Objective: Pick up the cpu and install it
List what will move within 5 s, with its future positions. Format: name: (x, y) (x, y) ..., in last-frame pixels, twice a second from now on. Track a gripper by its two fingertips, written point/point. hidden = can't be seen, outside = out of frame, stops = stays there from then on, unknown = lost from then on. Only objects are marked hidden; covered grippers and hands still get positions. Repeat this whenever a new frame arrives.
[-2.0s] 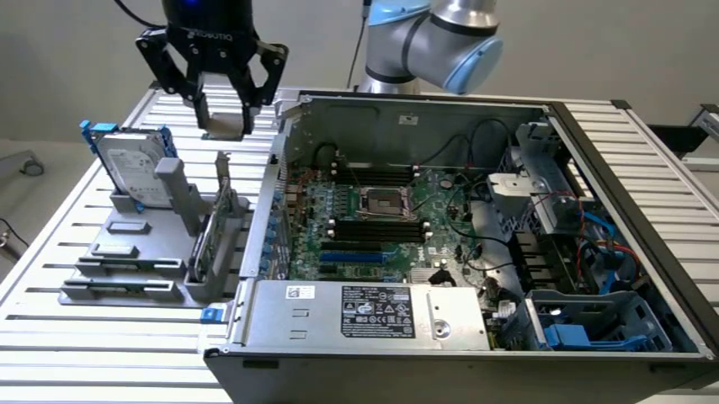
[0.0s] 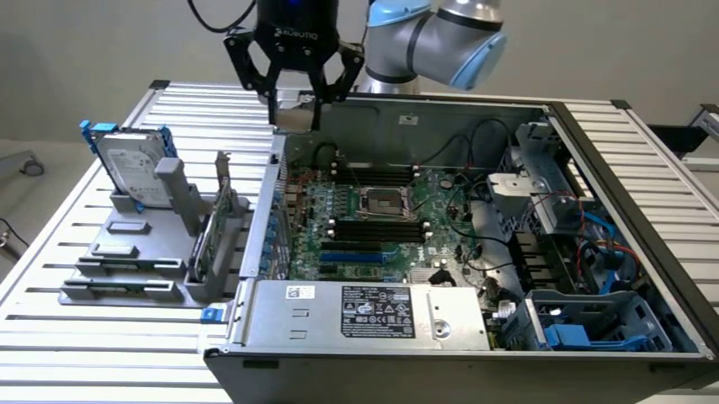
square silver CPU: (294, 120) (306, 119) (318, 118) (331, 118) (348, 121) (364, 124) (380, 127) (390, 131) (389, 136) stops
gripper: (311, 125)/(274, 120) (323, 123)/(287, 119) (333, 122)/(298, 117) (346, 121)/(313, 117) (363, 123)/(330, 119) (379, 126)/(347, 122) (395, 129)/(363, 125) (404, 133)/(373, 129) (403, 138)/(373, 134) stops

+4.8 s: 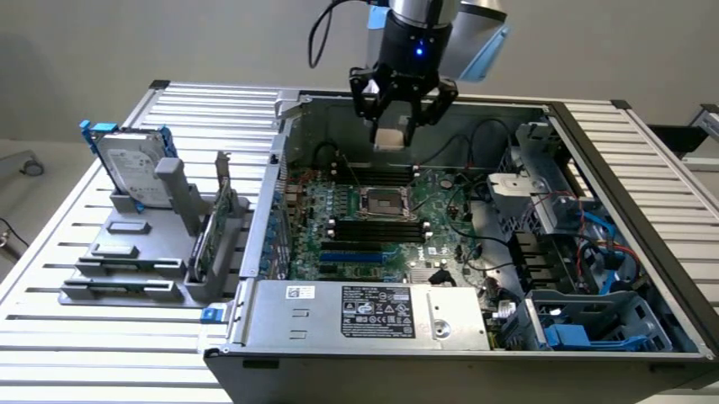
gripper: (403, 141)/(374, 138) (405, 143)/(376, 141) (407, 144)/(378, 141) (407, 144)/(378, 141) (407, 144)/(378, 141) (407, 144)/(378, 141) (406, 146)/(376, 142) (406, 149)/(377, 144) (406, 152)/(377, 145) stops

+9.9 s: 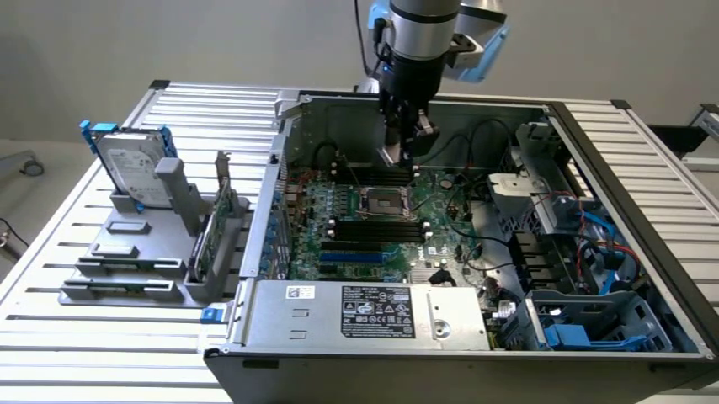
square silver CPU: (393, 154) (394, 154) (394, 154) (394, 154) (395, 154) (395, 154) (393, 157) (391, 160) (389, 163) (387, 167) (387, 172)
gripper: (404, 163)/(392, 144) (403, 163)/(393, 144) (402, 163)/(394, 143) (402, 164)/(395, 143) (401, 164)/(396, 143) (400, 164)/(397, 144) (399, 164)/(398, 144) (393, 166)/(393, 146) (390, 173)/(390, 153) (389, 179)/(389, 158) (388, 183)/(388, 162)

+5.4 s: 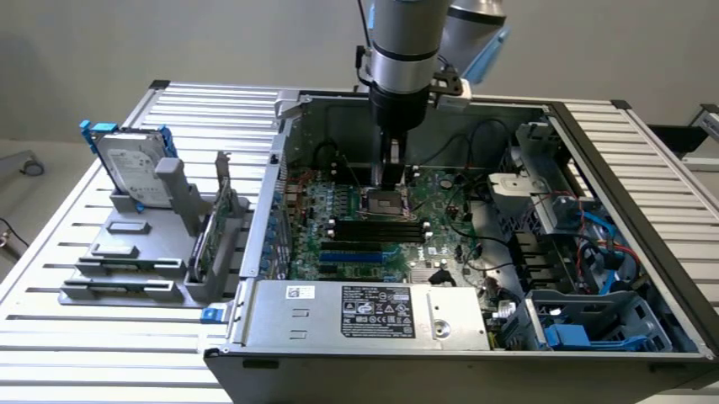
square silver CPU: (386, 176) (385, 180) (384, 184) (384, 189) (384, 192) (384, 193) (384, 194) stops
gripper: (388, 187)/(388, 166) (387, 191)/(386, 171) (387, 196)/(386, 175) (386, 201)/(385, 180) (386, 205)/(385, 184) (386, 206)/(385, 185) stops

